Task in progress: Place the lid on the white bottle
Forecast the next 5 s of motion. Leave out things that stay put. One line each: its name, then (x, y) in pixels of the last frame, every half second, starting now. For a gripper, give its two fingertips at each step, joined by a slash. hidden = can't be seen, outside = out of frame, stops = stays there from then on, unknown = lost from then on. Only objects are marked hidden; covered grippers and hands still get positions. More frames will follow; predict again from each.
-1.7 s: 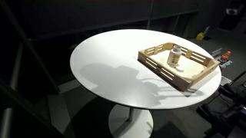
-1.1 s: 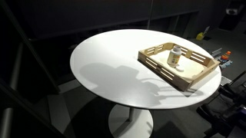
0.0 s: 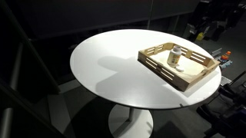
white bottle lid: (180, 69) (180, 69) (180, 69) (180, 69) (180, 69) (180, 69) (179, 68) (177, 68) (175, 65) (176, 56) (179, 47)
gripper: (214, 41)/(193, 42) (205, 51)/(186, 53) (197, 59)/(181, 61) (193, 60)/(177, 62) (192, 64)/(177, 66) (189, 66)/(173, 68) (185, 67)/(172, 69) (179, 68)/(172, 69) (177, 66)/(171, 67) (178, 58)/(170, 58) (181, 47)/(174, 47)

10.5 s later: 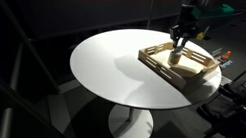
gripper: (182, 47)/(175, 48) (181, 47)/(174, 48) (182, 47)/(173, 48) (186, 46)/(171, 47) (185, 45)/(170, 46) (182, 45)/(167, 45) (179, 43)/(165, 43) (178, 44)/(163, 44) (176, 46)/(162, 46) (176, 45)/(162, 45) (185, 43)/(170, 43)

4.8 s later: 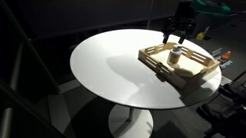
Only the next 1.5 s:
gripper: (179, 44)/(165, 44) (196, 38)/(180, 40) (217, 21)/(201, 26) (226, 12)/(208, 17)

